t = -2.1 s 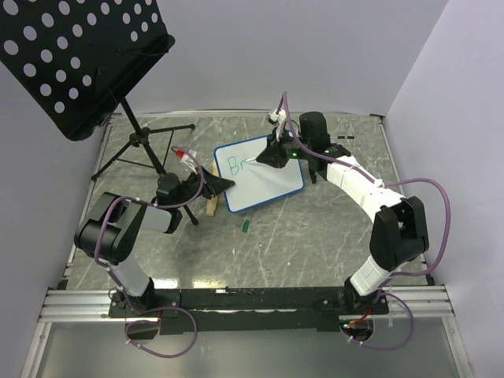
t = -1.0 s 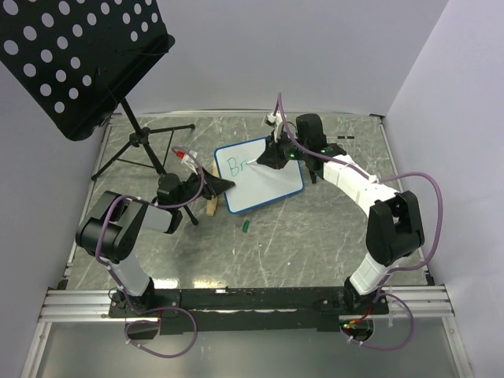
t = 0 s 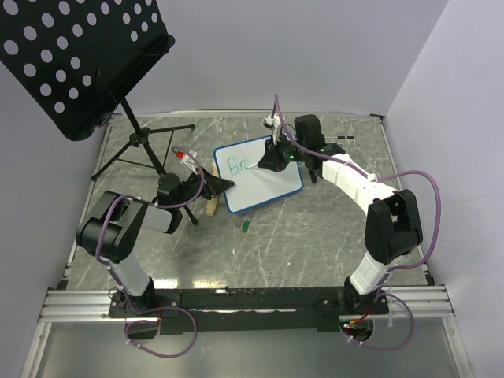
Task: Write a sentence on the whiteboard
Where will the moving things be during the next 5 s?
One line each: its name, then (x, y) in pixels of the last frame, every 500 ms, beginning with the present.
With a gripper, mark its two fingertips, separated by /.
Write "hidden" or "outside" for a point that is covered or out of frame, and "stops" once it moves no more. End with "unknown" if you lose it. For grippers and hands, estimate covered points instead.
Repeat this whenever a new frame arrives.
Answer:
white marker with green ink: (260, 165) (259, 157) (263, 157) (267, 157) (267, 156) (264, 160) (262, 162) (263, 160) stops

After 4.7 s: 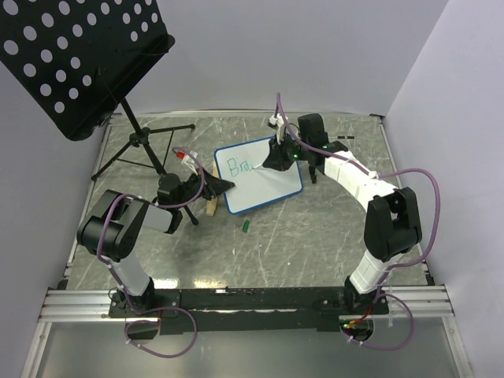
robot's right gripper: (264, 164)/(265, 163) (265, 164)/(266, 162) (267, 154)/(269, 152) (267, 160)/(268, 159) (267, 161)/(269, 160) (267, 164)/(268, 162) (268, 162)/(270, 161) (269, 158)/(270, 156) (266, 158)/(268, 157) stops

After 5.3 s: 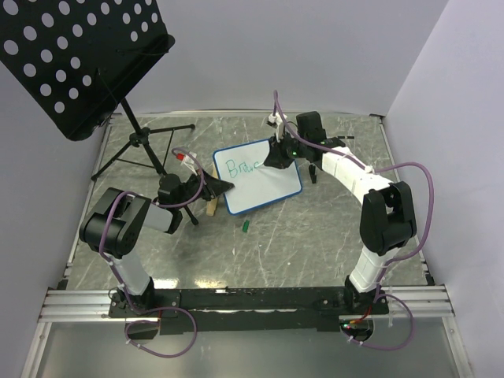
white marker with green ink: (266, 163) (267, 165) (270, 164) (278, 159) (280, 154) (280, 156) (280, 157) (283, 157) (285, 156) stops
robot's right gripper: (264, 164)/(265, 162) (265, 165)/(266, 164) (268, 165)/(269, 164) (278, 157)/(279, 156) (279, 153)/(280, 151) (280, 156)/(281, 155) (280, 156)/(281, 155) (282, 158)/(283, 157) (284, 157)/(285, 156) stops

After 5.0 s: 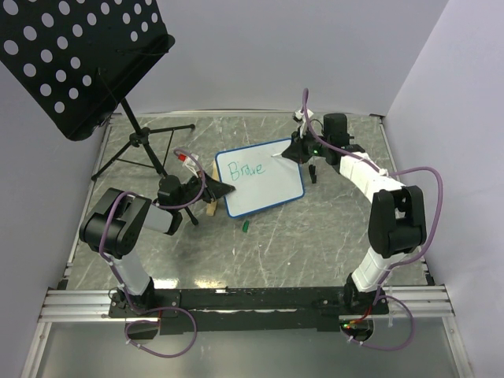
white marker with green ink: (284, 154) (284, 157) (286, 166) (285, 160) (284, 158) (284, 158) (286, 153) (285, 155) (285, 160) stops
robot's right gripper: (283, 154)/(284, 153) (283, 157)/(284, 155) (284, 166)/(285, 165) (283, 161)/(284, 160) (283, 159)/(284, 157) (282, 158)/(283, 157) (285, 153)/(286, 152) (284, 156)/(285, 155) (283, 161)/(285, 160) stops

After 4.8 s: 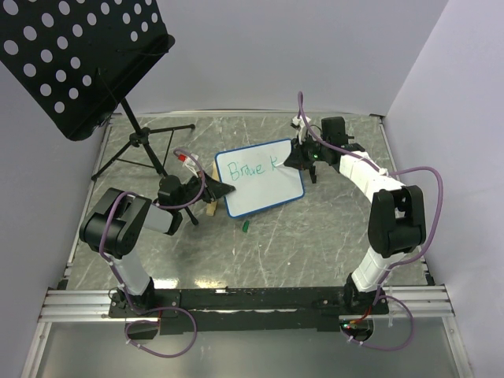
robot's right gripper: (285, 163)/(286, 162) (285, 164)/(286, 163) (287, 160)/(288, 159) (288, 160)/(289, 159) (289, 159)/(291, 157) (290, 154)/(291, 153) (288, 155)/(289, 154) (287, 158)/(288, 157) (288, 163)/(289, 162) (291, 159)/(293, 157) (292, 157)/(294, 156)

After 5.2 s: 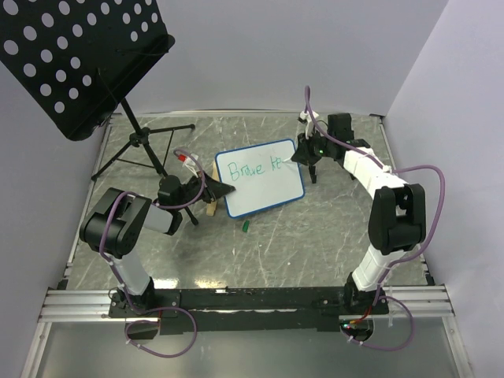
white marker with green ink: (294, 158) (295, 156) (298, 151) (295, 153) (293, 157) (295, 162) (299, 156) (301, 153) (301, 151) (301, 152) (302, 165)
robot's right gripper: (293, 159)/(294, 157) (296, 157)/(297, 156) (296, 152)/(298, 151) (292, 153)/(294, 152) (292, 158)/(293, 157) (293, 163)/(294, 162) (298, 155)/(299, 154) (300, 154)/(302, 152) (300, 151)/(301, 150) (300, 153)/(301, 152) (300, 166)/(302, 165)

